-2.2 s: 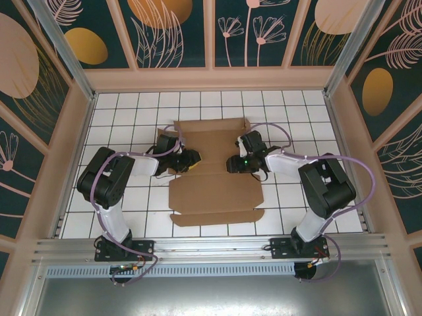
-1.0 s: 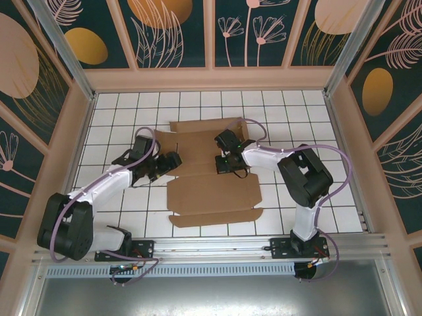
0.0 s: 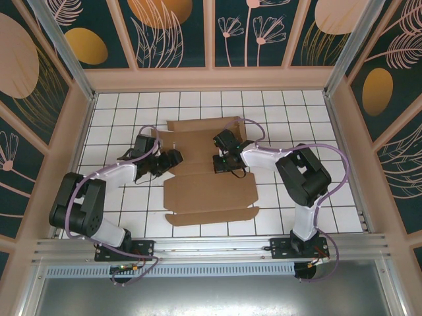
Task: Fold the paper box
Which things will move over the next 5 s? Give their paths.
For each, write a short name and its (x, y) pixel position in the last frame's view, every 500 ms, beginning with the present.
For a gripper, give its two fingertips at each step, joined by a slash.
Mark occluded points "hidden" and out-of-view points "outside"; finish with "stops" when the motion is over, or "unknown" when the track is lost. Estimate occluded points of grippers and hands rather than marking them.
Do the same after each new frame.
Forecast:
brown cardboard box: (206, 171) (205, 171) (204, 171) (204, 171) (204, 172) (198, 167) (195, 158) (197, 149) (195, 148) stops
robot's left gripper: (170, 167)/(181, 159) (179, 169)/(190, 163) (177, 162)/(189, 155) (177, 147)/(187, 143) (189, 168)/(196, 165) (186, 165)/(193, 161) (183, 155)/(190, 152) (186, 140)/(193, 137) (187, 140)/(194, 137) (191, 143)/(196, 139) (192, 146)/(196, 143)
robot's right gripper: (219, 167)/(219, 167) (217, 167)/(217, 167) (217, 167)/(217, 167) (213, 160)/(216, 160) (220, 106)/(232, 105) (209, 126)/(214, 125) (213, 128)/(219, 127) (226, 143)/(230, 142) (231, 134)/(241, 135) (236, 131)/(247, 131) (231, 134)/(236, 137)

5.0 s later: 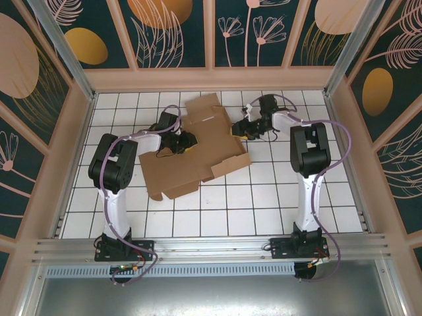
brown cardboard box: (193, 147) (194, 147) (194, 147) (194, 146) (193, 145) (193, 146) (193, 151) (191, 153) (187, 155) (182, 158) (184, 161)
robot's left gripper: (192, 146)/(196, 143) (192, 146)/(196, 144) (192, 146)/(196, 144) (191, 146)/(195, 144) (192, 146)/(194, 145) (192, 146)/(194, 145) (189, 147)/(191, 145) (186, 154)/(188, 152) stops
robot's right gripper: (230, 134)/(236, 136) (236, 135)/(239, 136) (233, 137)/(238, 138) (234, 130)/(235, 131) (215, 122)/(217, 122) (214, 123)/(215, 122) (219, 122)/(220, 122) (220, 131)/(220, 130) (216, 123)/(216, 123) (198, 129)/(199, 128) (209, 124)/(210, 124)

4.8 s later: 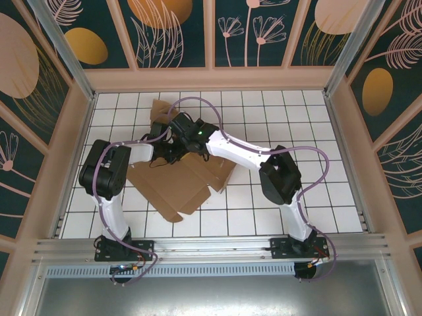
brown cardboard box: (180, 162) (189, 159) (194, 157) (193, 157) (194, 156) (193, 157) (190, 158) (189, 159) (189, 159) (189, 159) (184, 162)
robot's left gripper: (188, 153)/(189, 152) (181, 160)/(184, 157) (176, 166)/(177, 165) (177, 164)/(178, 163) (177, 161)/(179, 160) (177, 136)/(180, 131) (180, 123)/(182, 116) (183, 117)/(185, 110) (186, 118)/(186, 118) (181, 119)/(182, 119) (168, 122)/(168, 122)
robot's right gripper: (200, 129)/(201, 129) (218, 119)/(218, 119) (209, 124)/(209, 124) (192, 136)/(193, 135) (199, 128)/(205, 120) (201, 128)/(204, 125) (202, 127)/(204, 125) (202, 127)/(204, 125) (199, 134)/(204, 127) (215, 117)/(224, 115) (215, 133)/(225, 139)

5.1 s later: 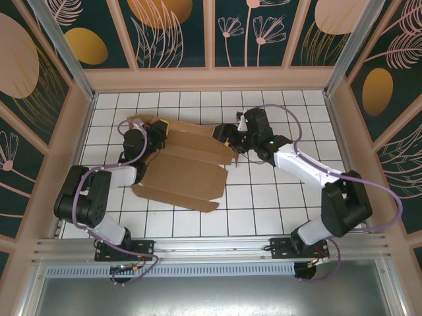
brown cardboard box: (183, 162) (186, 160) (188, 145) (188, 144) (189, 142) (189, 145) (188, 153) (187, 158) (186, 161) (186, 166) (187, 168)
robot's left gripper: (168, 122)/(168, 122) (167, 121)/(167, 121) (167, 122)/(167, 122) (168, 110)/(168, 110) (168, 111)/(168, 111) (168, 110)/(168, 110) (169, 115)/(169, 115) (168, 120)/(168, 120) (168, 122)/(168, 122) (168, 127)/(168, 127) (167, 129)/(167, 129)
robot's right gripper: (213, 134)/(223, 141) (212, 126)/(222, 133) (216, 118)/(225, 125) (229, 107)/(236, 110) (202, 157)/(202, 157) (208, 168)/(208, 168) (210, 177)/(211, 177) (227, 147)/(227, 147) (239, 143)/(239, 143) (238, 157)/(238, 157) (233, 160)/(234, 160)

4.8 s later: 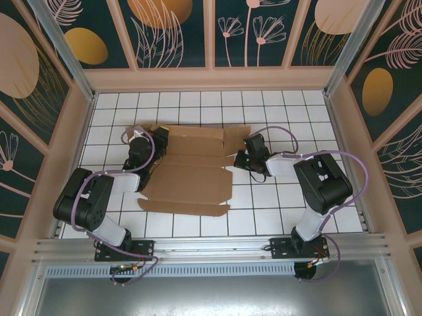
robot's right gripper: (238, 160)/(238, 160) (225, 158)/(225, 158) (217, 160)/(217, 160) (227, 148)/(227, 148) (261, 137)/(261, 137) (239, 150)/(242, 148) (236, 153)/(239, 149) (234, 152)/(237, 145) (228, 164)/(230, 158) (244, 151)/(247, 146) (234, 156)/(239, 143)

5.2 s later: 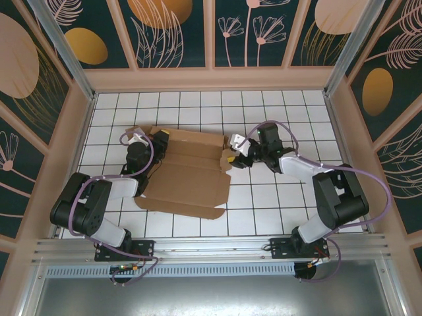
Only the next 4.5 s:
brown cardboard box: (184, 170) (183, 170) (184, 168) (185, 166) (191, 163) (197, 158) (197, 155) (196, 154) (198, 152) (200, 152)
robot's left gripper: (168, 132)/(168, 132) (168, 132)/(168, 132) (168, 132)/(168, 132) (167, 132)/(167, 132) (165, 130)/(165, 128) (166, 137)/(169, 130) (166, 142)/(171, 135) (158, 125)/(166, 120) (156, 126)/(166, 122) (154, 125)/(164, 121)
robot's right gripper: (228, 158)/(232, 146) (222, 160)/(226, 149) (218, 154)/(227, 144) (217, 147)/(227, 139) (218, 135)/(222, 132) (225, 123)/(226, 122) (226, 123)/(228, 122) (230, 129)/(243, 122) (226, 127)/(239, 120) (228, 121)/(230, 120)

